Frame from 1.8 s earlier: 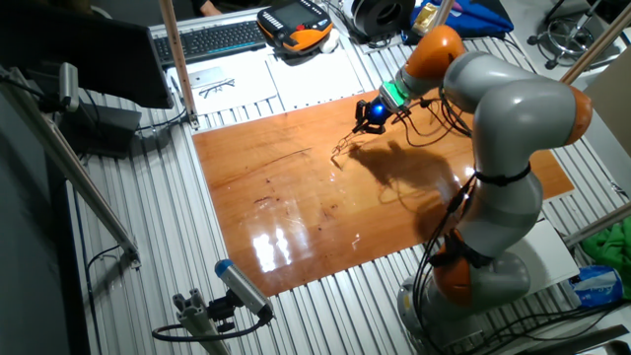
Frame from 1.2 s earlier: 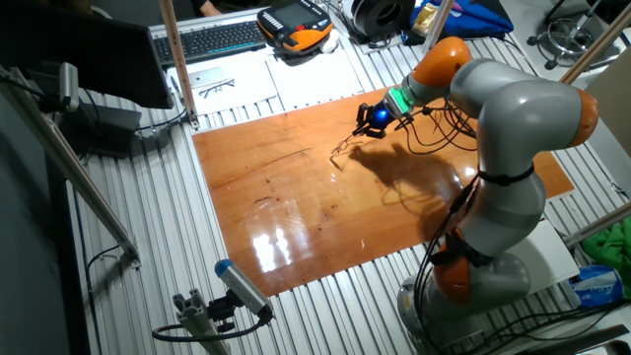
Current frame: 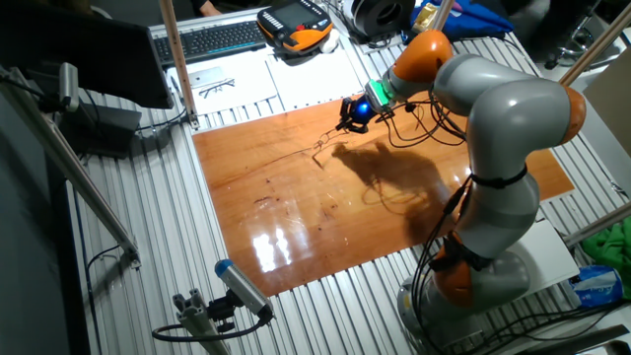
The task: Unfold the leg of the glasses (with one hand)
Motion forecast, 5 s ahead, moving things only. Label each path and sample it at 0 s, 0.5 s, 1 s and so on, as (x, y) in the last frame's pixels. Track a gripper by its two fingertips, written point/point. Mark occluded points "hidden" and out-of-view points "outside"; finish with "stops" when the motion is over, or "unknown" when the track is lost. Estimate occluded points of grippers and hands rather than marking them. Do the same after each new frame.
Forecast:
thin-framed glasses: (324, 146) (317, 147) (311, 150) (311, 151) (311, 151) (312, 151) (317, 154) (328, 163) (333, 167) stops
gripper: (338, 129)/(338, 129) (331, 130)/(331, 130) (324, 135)/(325, 135) (323, 136)/(324, 137) (323, 137)/(323, 138) (324, 137)/(324, 137) (325, 135)/(326, 137) (325, 130)/(333, 139) (330, 120)/(343, 135) (333, 123)/(346, 137) (341, 127)/(349, 135)

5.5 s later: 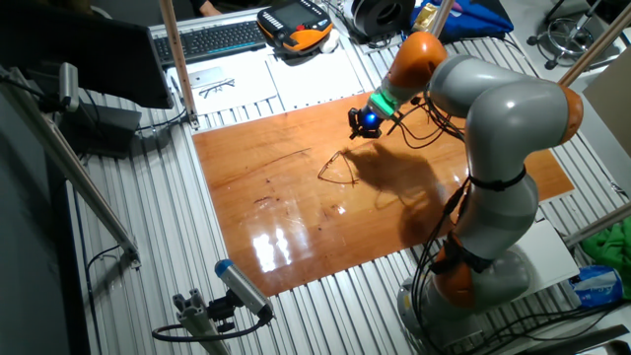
gripper: (351, 137)/(351, 137) (348, 142)/(348, 142) (348, 145)/(348, 145) (346, 151)/(346, 151) (345, 154)/(345, 154) (343, 157)/(343, 157) (342, 158)/(342, 158) (339, 164)/(339, 164) stops

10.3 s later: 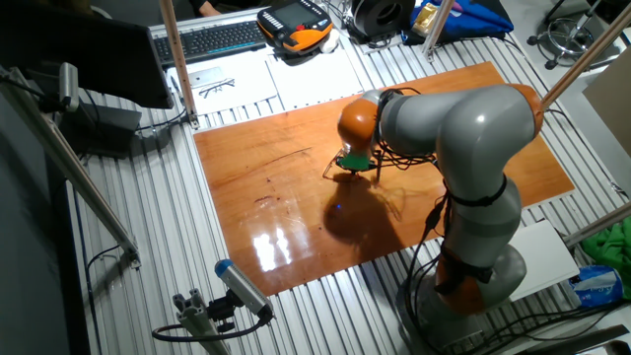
gripper: (352, 171)/(352, 171) (354, 171)/(354, 171) (358, 167)/(358, 167) (360, 164)/(360, 164) (361, 163)/(361, 163) (361, 162)/(361, 162) (359, 166)/(366, 168) stops

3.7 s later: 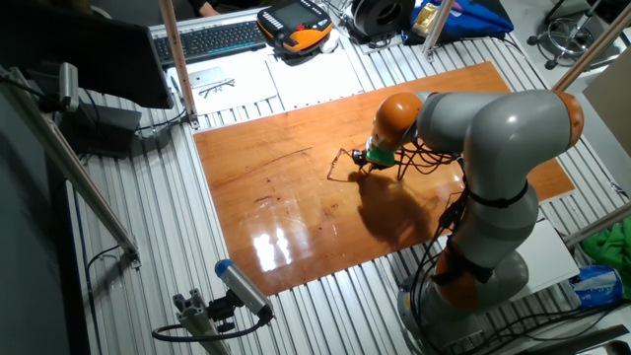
thin-framed glasses: (344, 166) (344, 166) (344, 166) (344, 166) (344, 166) (346, 164) (346, 163) (347, 161) (348, 156) (350, 149) (355, 141)
gripper: (359, 167)/(367, 169) (360, 167)/(368, 168) (360, 168)/(368, 169) (360, 169)/(368, 170) (360, 170)/(367, 170) (362, 170)/(364, 170) (363, 170)/(363, 170) (363, 167)/(364, 167) (366, 161)/(367, 161) (370, 150)/(371, 150) (374, 137)/(375, 137)

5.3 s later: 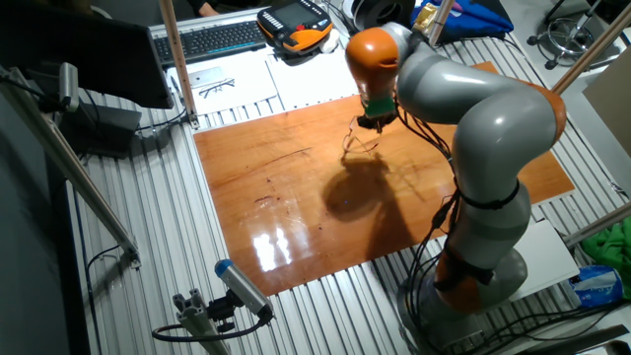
thin-framed glasses: (358, 137) (361, 137) (363, 136) (360, 136) (357, 137) (352, 136) (346, 134) (339, 130) (338, 129) (352, 131) (356, 134)
gripper: (377, 131)/(378, 130) (380, 123)/(381, 123) (381, 122)/(381, 121) (381, 121)/(382, 120) (380, 120)/(381, 119) (378, 119)/(379, 118) (374, 119)/(375, 118) (368, 120)/(369, 119) (363, 123)/(364, 122) (371, 120)/(371, 120) (380, 119)/(381, 118)

